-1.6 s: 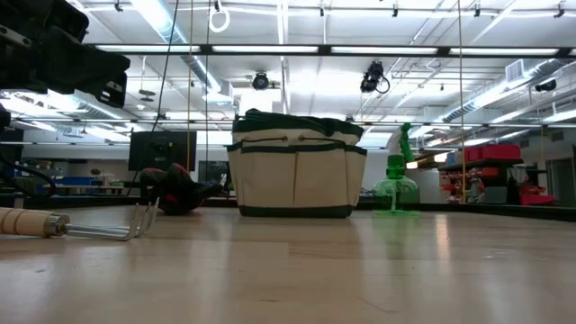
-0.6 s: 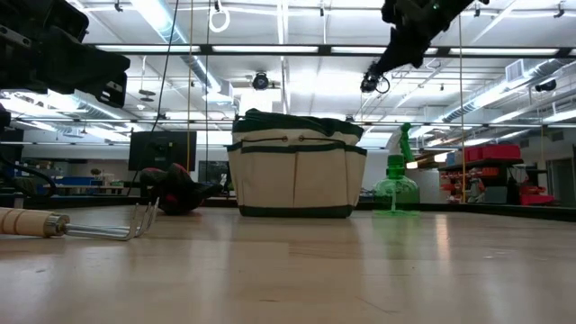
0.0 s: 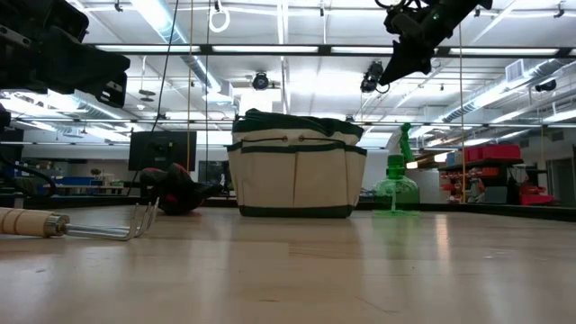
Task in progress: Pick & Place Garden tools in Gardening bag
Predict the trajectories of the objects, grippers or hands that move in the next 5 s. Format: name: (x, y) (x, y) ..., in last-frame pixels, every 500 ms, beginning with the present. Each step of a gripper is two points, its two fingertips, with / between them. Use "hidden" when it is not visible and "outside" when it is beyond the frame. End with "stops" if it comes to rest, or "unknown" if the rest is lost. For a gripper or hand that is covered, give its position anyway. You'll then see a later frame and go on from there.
robot's right gripper: (380, 84)/(380, 84) (381, 85)/(384, 87) (384, 91)/(395, 97) (379, 111)/(394, 118) (382, 137)/(399, 141) (386, 143)/(403, 146) (387, 143)/(402, 146) (389, 144)/(399, 145) stops

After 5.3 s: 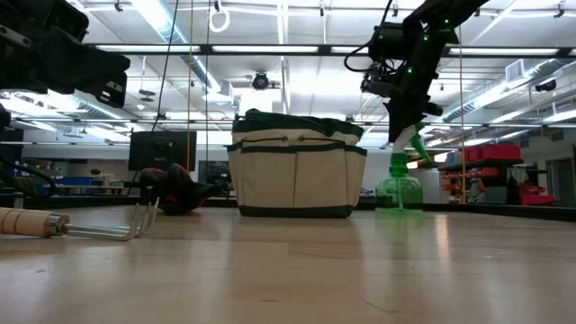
green spray bottle: (401, 173) (390, 136) (387, 111) (388, 109) (386, 108) (388, 95) (392, 74) (398, 62) (391, 47) (378, 25) (369, 13)
robot's right gripper: (392, 142)/(394, 143) (383, 106)/(385, 107) (383, 81)/(386, 82) (384, 80)/(386, 81) (379, 74)/(380, 76) (379, 70)/(380, 72) (394, 39)/(395, 42) (407, 21)/(407, 24) (403, 12)/(403, 15) outside outside

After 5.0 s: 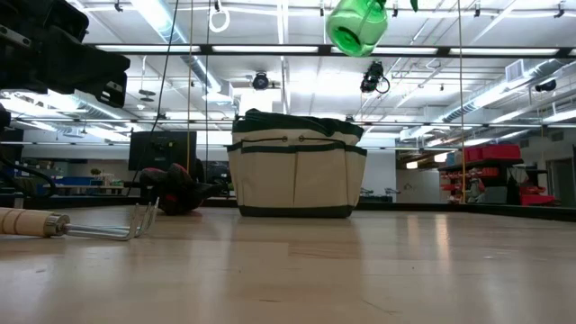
green spray bottle: (369, 13) (352, 42) (334, 78) (334, 88) (336, 96) (331, 122) (328, 131) (324, 140) stops
beige and green gardening bag: (296, 166) (296, 166) (296, 166) (296, 166) (297, 166) (300, 166) (303, 166) (306, 166) stops
robot's right gripper: outside outside/(367, 0) (342, 32)/(342, 35) (341, 43)/(340, 45) (341, 48)/(341, 50) (334, 80)/(333, 82) (338, 83)/(337, 84) (338, 81)/(337, 85) (338, 79)/(336, 87) (327, 74)/(326, 81) (325, 51)/(324, 59)

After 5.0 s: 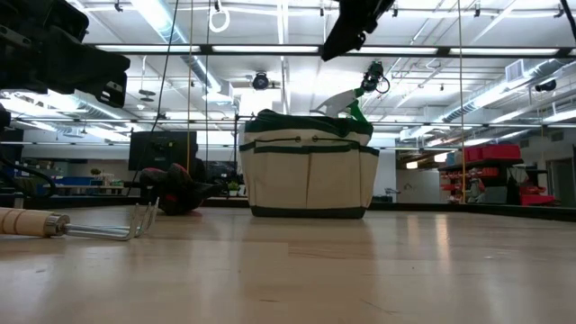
robot's right gripper: (325, 51)/(324, 59) (333, 47)/(332, 53) (351, 20)/(351, 21) (361, 3)/(361, 3) outside outside (404, 22)/(404, 22) (423, 53)/(423, 53) (439, 59)/(439, 59) (451, 65)/(451, 65) (457, 76)/(457, 76)

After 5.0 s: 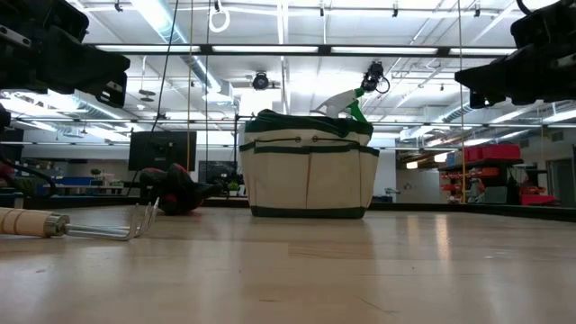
robot's left gripper: (127, 63)/(124, 62) (127, 63)/(124, 62) (127, 63)/(124, 62) (127, 63)/(124, 62) (127, 63)/(124, 62) (127, 63)/(124, 61) (127, 46)/(125, 44) (128, 40)/(126, 38) (128, 14)/(127, 13) outside outside
robot's right gripper: (457, 76)/(457, 76) (452, 95)/(452, 95) (446, 105)/(446, 105) stops

